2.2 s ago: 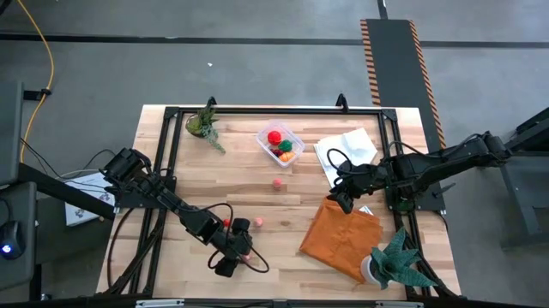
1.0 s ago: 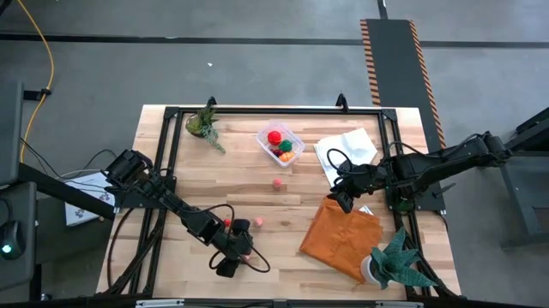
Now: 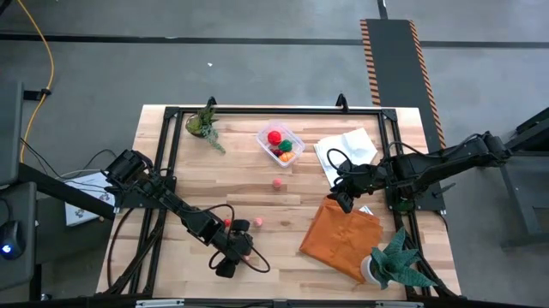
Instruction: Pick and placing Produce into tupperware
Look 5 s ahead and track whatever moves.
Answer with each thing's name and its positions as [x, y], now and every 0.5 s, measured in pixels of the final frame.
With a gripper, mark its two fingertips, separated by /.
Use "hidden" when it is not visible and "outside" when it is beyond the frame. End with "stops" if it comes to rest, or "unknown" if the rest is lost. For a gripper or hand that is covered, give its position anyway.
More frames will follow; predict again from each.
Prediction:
pink toy fruit: [246, 257] hidden hidden hidden hidden [284, 151] [278, 129] [267, 110] hidden [271, 115] [271, 119]
robot's left gripper: [248, 253]/[246, 261] [251, 250]/[248, 259] [265, 227]/[263, 236] [282, 194]/[281, 202] [286, 163]/[286, 172] [283, 145]/[284, 154] [275, 126]/[277, 134] [265, 106]/[268, 113] [264, 98]/[268, 104] [269, 110]/[272, 116] [274, 118]/[275, 125]
robot's right gripper: [327, 196]/[330, 191] [327, 196]/[330, 191] [327, 196]/[329, 191] [325, 194]/[328, 189] [329, 185]/[331, 180] [329, 183]/[331, 178] [329, 182]/[331, 177] [329, 181]/[331, 176] stops

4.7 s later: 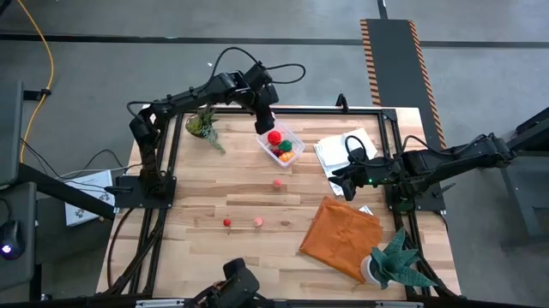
pink toy fruit: [271, 115] [271, 122] [273, 129] [276, 135] [277, 137] [277, 138] [276, 139] [274, 147] stops
robot's left gripper: [271, 113]/[273, 120] [274, 120]/[274, 126] [269, 128]/[270, 134] [276, 133]/[276, 140] [277, 139]/[277, 145] [277, 138]/[278, 146] [277, 138]/[278, 147] [277, 134]/[277, 137] [268, 138]/[268, 138] [262, 137]/[262, 137] [235, 134]/[235, 134]

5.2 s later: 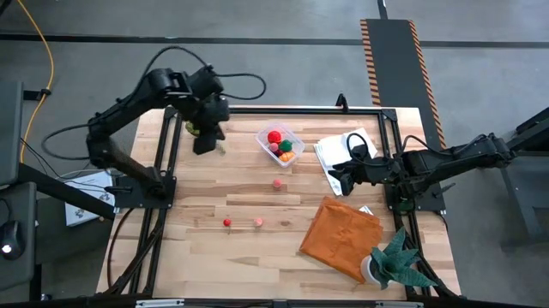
robot's left gripper: [223, 139]/[223, 139] [213, 162]/[213, 162] [216, 190]/[216, 191] [230, 201]/[229, 205] [240, 204]/[237, 216] [246, 207]/[244, 221] [250, 214]/[245, 229] [255, 213]/[251, 228] [258, 215]/[255, 230] stops

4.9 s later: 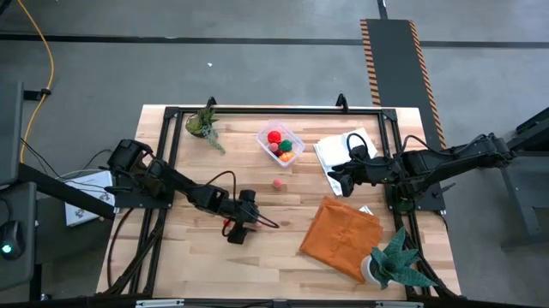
pink toy peach: [258, 222] [258, 222] [258, 222] [260, 225] [261, 226] [261, 226] [261, 226] [261, 227] [266, 227] [273, 215] hidden
robot's left gripper: [259, 216]/[255, 231] [259, 218]/[256, 229] [261, 220]/[259, 230] [262, 221]/[259, 231] [264, 221]/[262, 231] [263, 221]/[261, 231] [263, 222]/[260, 231] [262, 222]/[261, 231] [267, 225]/[265, 232] [275, 213]/[274, 219] [285, 186]/[284, 193]

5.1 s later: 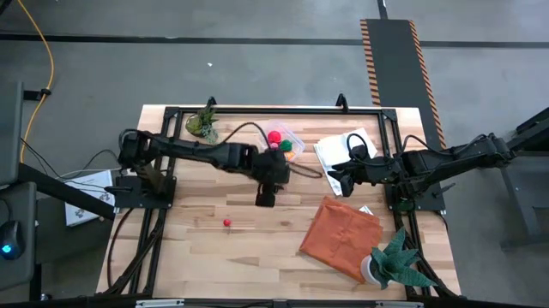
pink toy peach: hidden hidden [273, 132] [267, 124] [274, 129] [278, 135] [280, 136] stops
robot's left gripper: [284, 181]/[283, 188] [279, 156]/[278, 163] [269, 130]/[271, 136] [267, 123]/[268, 129] [275, 127]/[275, 133] [275, 137]/[275, 142] [278, 135]/[278, 140] [277, 133]/[278, 141] [277, 132]/[277, 137] [267, 130]/[267, 131] [242, 136]/[242, 136]

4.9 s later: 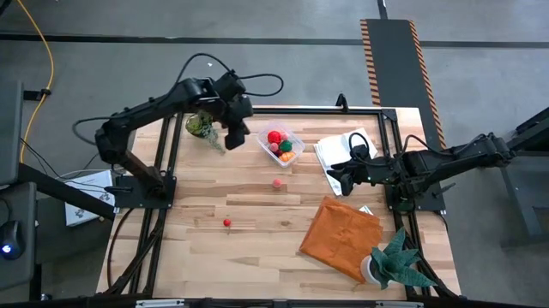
robot's left gripper: [248, 133]/[248, 133] [218, 141]/[218, 141] [194, 145]/[194, 145] [195, 173]/[195, 174] [203, 192]/[203, 192] [202, 197]/[201, 197] [206, 201]/[206, 202] [213, 212]/[213, 212] [218, 215]/[217, 217] [222, 213]/[218, 222] [225, 215]/[220, 225]
robot's right gripper: [327, 171]/[330, 167] [326, 171]/[329, 166] [326, 171]/[329, 166] [326, 170]/[329, 166] [326, 166]/[330, 163] [320, 170]/[324, 167] [318, 173]/[322, 169] [317, 175]/[322, 172] stops

